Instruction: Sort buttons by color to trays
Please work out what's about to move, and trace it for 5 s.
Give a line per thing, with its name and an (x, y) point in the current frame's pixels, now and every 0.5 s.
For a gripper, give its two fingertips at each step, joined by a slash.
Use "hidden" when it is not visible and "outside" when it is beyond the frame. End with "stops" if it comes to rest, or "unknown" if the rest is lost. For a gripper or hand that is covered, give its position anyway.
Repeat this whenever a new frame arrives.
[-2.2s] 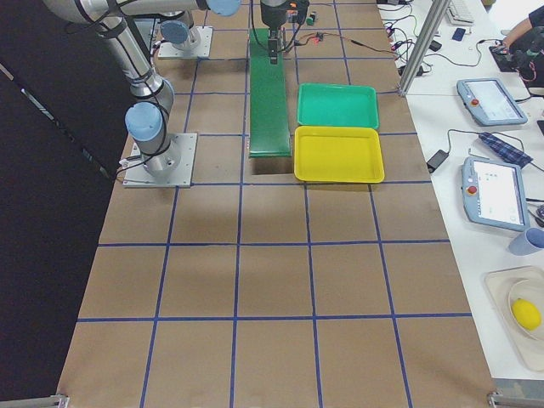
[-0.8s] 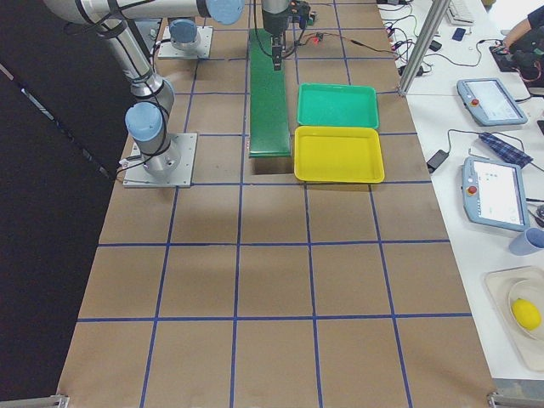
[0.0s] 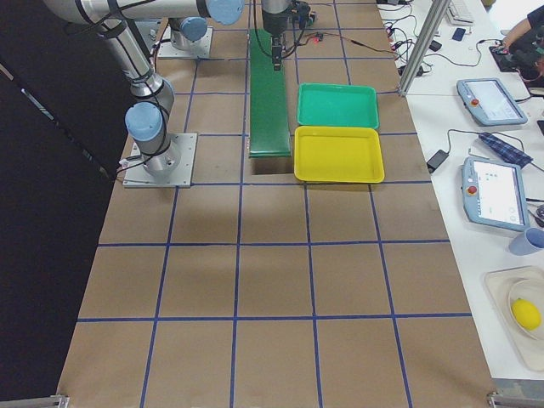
robot's left gripper: (294, 9)/(282, 12) (290, 18)/(276, 21) (290, 15)/(275, 18) (286, 14)/(272, 15) (284, 18)/(269, 18) (283, 21)/(269, 21) (283, 21)/(275, 21) (287, 14)/(278, 16) (281, 24)/(271, 25) (273, 34)/(263, 35) (281, 25)/(265, 26)

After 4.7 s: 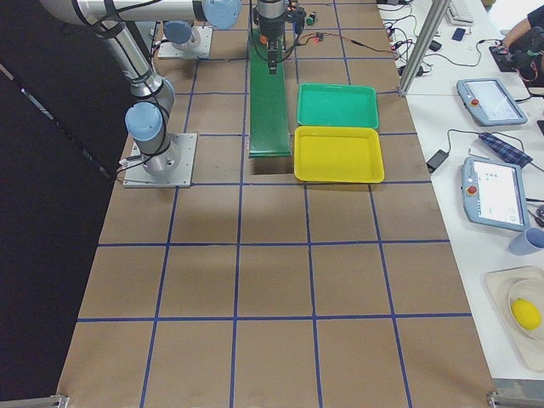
plain orange cylinder: (264, 37) (264, 37) (264, 38) (264, 39) (264, 41) (264, 43) (264, 46) (264, 48) (264, 51) (264, 53) (264, 56)
robot's left gripper: (273, 34)/(262, 34) (288, 15)/(272, 17) outside (304, 5)/(288, 3) (301, 10)/(285, 8) (299, 13)/(285, 12) (297, 15)/(288, 15) (294, 9)/(285, 9) (291, 7)/(281, 6) (282, 20)/(272, 19) (279, 30)/(269, 30)
robot's right gripper: (274, 56)/(273, 74) (273, 56)/(272, 74) (272, 57)/(271, 75) (271, 58)/(269, 75) (268, 59)/(267, 77) (268, 68)/(267, 83) stops

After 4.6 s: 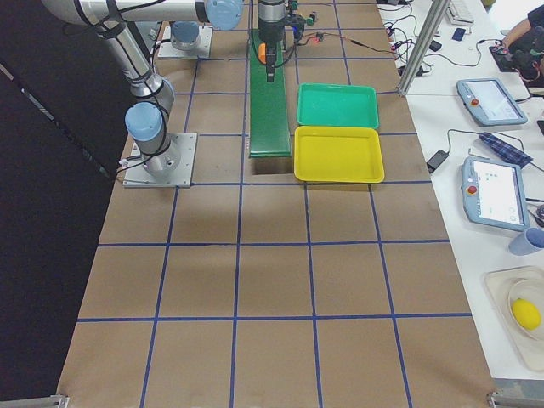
plain orange cylinder: (264, 54) (264, 56) (264, 59) (264, 61) (264, 63) (264, 66) (264, 69) (265, 72) (265, 74) (265, 77) (265, 79)
orange cylinder with white print: hidden hidden hidden hidden (263, 41) (263, 42) hidden hidden hidden hidden (263, 53)
robot's left gripper: (282, 21)/(272, 20) (279, 31)/(269, 30) (278, 30)/(264, 30) (294, 5)/(279, 9) outside/(295, 6) (298, 2)/(297, 12) (292, 8)/(294, 18) (291, 15)/(295, 23) (291, 19)/(293, 22) (286, 9)/(287, 11) (268, 21)/(268, 23)
robot's right gripper: (271, 67)/(270, 82) (270, 68)/(269, 83) (270, 67)/(269, 82) (269, 66)/(268, 82) (270, 67)/(269, 82) (269, 68)/(268, 83) (266, 71)/(265, 86) (265, 72)/(264, 87) (265, 73)/(263, 88) (264, 75)/(262, 90) (268, 77)/(266, 92)

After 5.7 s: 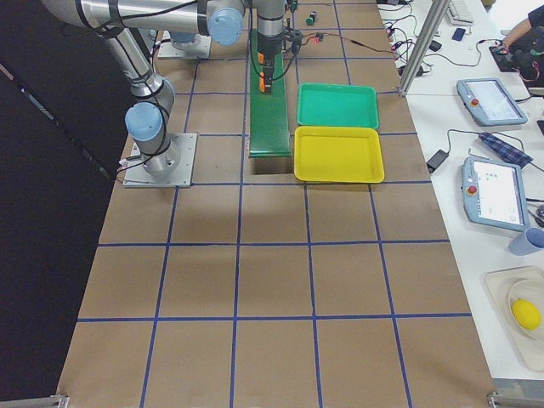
plain orange cylinder: (265, 82) (265, 86) (265, 89) (265, 91) (266, 94) (266, 97) (266, 100) (266, 102) (266, 105) (266, 108) (266, 112)
orange cylinder with white print: (264, 56) (264, 58) (265, 61) (265, 63) (265, 65) (265, 68) (265, 70) (265, 73) (265, 75) (266, 78) (266, 81)
robot's left gripper: (266, 26)/(267, 32) (295, 5)/(298, 14) (321, 1)/(327, 10) (319, 7)/(325, 14) (316, 14)/(322, 22) (311, 19)/(317, 26) (312, 21)/(315, 25) (305, 19)/(307, 21) (294, 21)/(294, 24) (274, 33)/(273, 36) (274, 30)/(273, 35)

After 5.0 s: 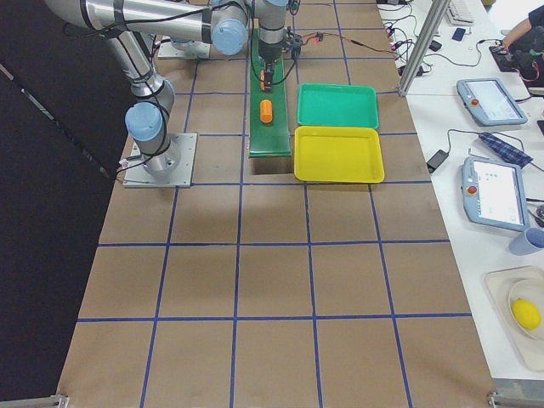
plain orange cylinder: (266, 111) (266, 114) (267, 117) (267, 121) (267, 124) (267, 127) (267, 131) (267, 134) (267, 137) (267, 140) (268, 144)
orange cylinder with white print: (266, 81) (266, 84) (267, 87) (267, 90) (267, 93) (267, 95) (267, 98) (267, 100) (267, 103) (267, 106) (268, 109)
yellow push button: hidden hidden hidden (269, 66) (269, 69) (269, 72) (269, 74) (269, 77) (269, 79) (269, 82) (269, 84)
robot's left gripper: (273, 31)/(273, 36) (289, 5)/(289, 14) outside/(299, 2) (290, 1)/(295, 8) (288, 6)/(294, 14) (284, 10)/(289, 16) (283, 10)/(287, 15) (283, 7)/(286, 11) (285, 3)/(285, 7) (276, 18)/(273, 22) (270, 31)/(267, 35)

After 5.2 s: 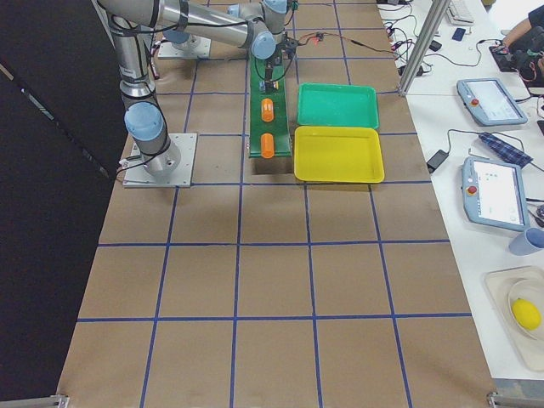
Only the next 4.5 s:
plain orange cylinder: (268, 145) (269, 163) (270, 182) (270, 190) stops
orange cylinder with white print: (268, 110) (268, 113) (268, 116) (268, 119) (268, 122) (269, 125) (269, 129) (269, 132) (269, 136) (269, 139)
yellow push button: (269, 86) (270, 87) (271, 88) (283, 98) (306, 116) (328, 134) (327, 147) (326, 156) stops
green push button: hidden hidden hidden hidden hidden (268, 48) (268, 50) (269, 57) (271, 70) (273, 83)
robot's left gripper: (270, 35)/(267, 39) (275, 27)/(269, 35) (294, 3)/(292, 12) outside outside (304, 1)/(292, 4) (302, 4)/(290, 7) (297, 7)/(291, 8) outside (291, 2)/(291, 6)
robot's right gripper: (269, 72)/(267, 86) (263, 82)/(262, 96) (268, 89)/(267, 97) (282, 79)/(281, 84) (315, 97)/(314, 102) (328, 135)/(327, 141) (327, 139)/(325, 149) (320, 108)/(318, 124) (290, 70)/(288, 86) (276, 69)/(273, 85)

